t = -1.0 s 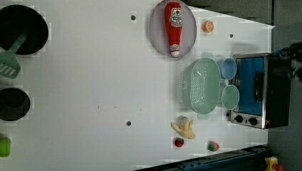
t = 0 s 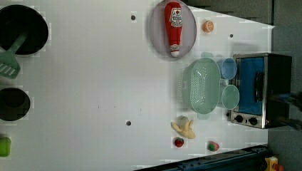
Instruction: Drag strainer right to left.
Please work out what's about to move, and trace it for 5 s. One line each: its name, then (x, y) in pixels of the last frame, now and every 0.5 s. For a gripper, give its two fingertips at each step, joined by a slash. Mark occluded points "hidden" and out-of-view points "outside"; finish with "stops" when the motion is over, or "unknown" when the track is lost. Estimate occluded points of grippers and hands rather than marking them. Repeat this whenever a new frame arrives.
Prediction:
green oval strainer: (200, 86) (200, 86) (200, 86) (197, 86) (195, 86) (188, 86) (180, 86) (169, 86) (155, 86) (141, 87) (131, 88)
black robot gripper: (269, 97)/(277, 119) (207, 97)/(215, 116) (195, 80)/(199, 100) (191, 81)/(192, 101) (186, 82)/(186, 103) (178, 82)/(177, 103) (169, 81)/(168, 103) (157, 81)/(157, 104) (138, 80)/(140, 105) (120, 81)/(122, 105) (111, 82)/(112, 106)

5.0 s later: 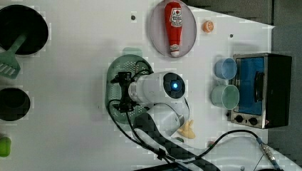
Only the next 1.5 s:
green oval strainer: (130, 88) (126, 87) (121, 91) (121, 91)
black robot gripper: (110, 82)/(112, 106) (107, 75)/(105, 100) (103, 86)/(107, 111) (133, 76)/(146, 99)

